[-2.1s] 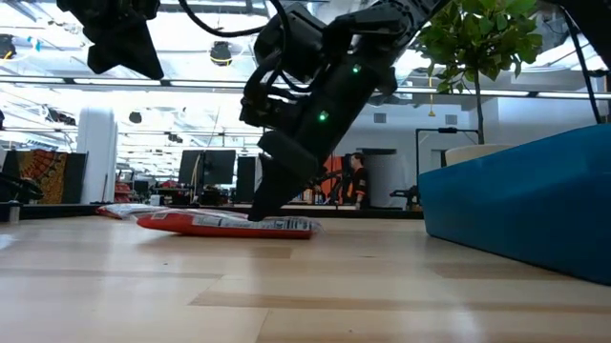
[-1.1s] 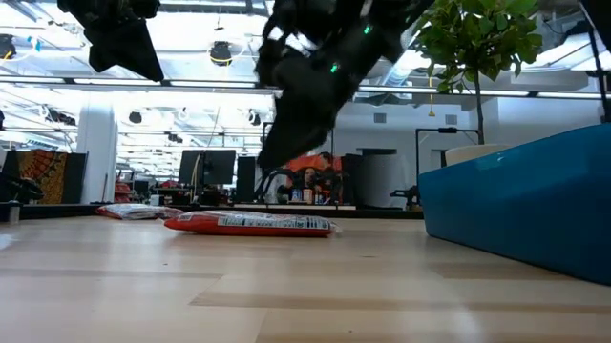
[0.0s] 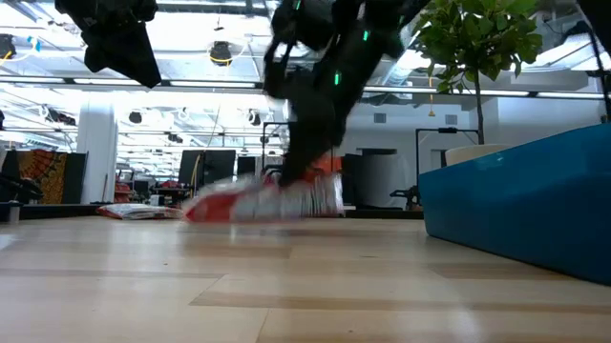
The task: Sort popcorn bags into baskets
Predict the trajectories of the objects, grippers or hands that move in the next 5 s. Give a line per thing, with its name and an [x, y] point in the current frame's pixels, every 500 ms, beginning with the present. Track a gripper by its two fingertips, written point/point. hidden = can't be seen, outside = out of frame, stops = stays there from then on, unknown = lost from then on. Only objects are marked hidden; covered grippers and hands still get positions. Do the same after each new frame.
red popcorn bag: [264, 199] [375, 97] [542, 125] hidden hidden hidden hidden hidden hidden hidden hidden
red popcorn bag: [141, 212] [141, 212] [141, 212] [141, 212] [141, 212] [143, 212] [203, 218] [230, 220] [233, 220] [241, 220] [248, 220]
robot's left gripper: [158, 85]/[162, 81] [158, 86]/[161, 81] [158, 86]/[162, 81] [158, 85]/[162, 81] [137, 122]/[142, 121] [125, 208]/[125, 208] [221, 202]/[221, 202] [207, 154]/[207, 154] [164, 217]/[164, 217] [185, 221]/[185, 221] [188, 225]/[188, 225]
robot's right gripper: [279, 184]/[279, 184] [364, 89]/[364, 89] [588, 89]/[588, 89] outside [421, 58]/[419, 74] [390, 43]/[392, 55] [381, 35]/[383, 45] [296, 71]/[305, 81] [259, 114]/[269, 121] [255, 154]/[273, 163] [255, 195]/[272, 195]

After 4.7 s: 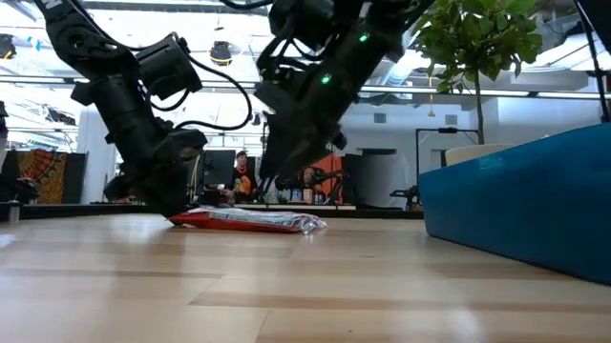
red popcorn bag: [246, 220] [249, 220] [260, 218] [302, 174] [439, 104] hidden hidden hidden hidden hidden hidden
robot's left gripper: [188, 222]/[188, 222] [187, 225]/[187, 225] [185, 226]/[185, 226] [181, 215]/[181, 215] [179, 214]/[179, 214] [180, 214]/[180, 214] [182, 213]/[184, 212] [232, 103]/[235, 95] outside [173, 13]/[169, 3] [148, 37]/[142, 26]
robot's right gripper: [258, 174]/[278, 179] [256, 220]/[273, 216] [283, 231]/[284, 231] [302, 160]/[302, 160] [433, 91]/[433, 91] [523, 123]/[523, 123] [570, 141]/[553, 142] [530, 2]/[510, 31] outside outside outside

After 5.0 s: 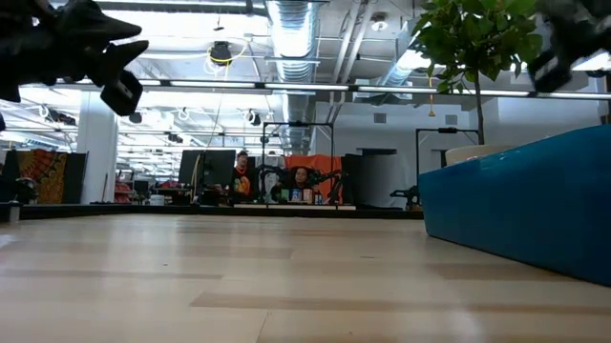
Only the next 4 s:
robot's left gripper: [148, 37]/[142, 26] [151, 44]/[145, 34] [159, 67]/[155, 59] [161, 95]/[159, 87] stops
robot's right gripper: outside [501, 22]/[483, 48] [490, 55]/[474, 77] [481, 81]/[471, 101] stops

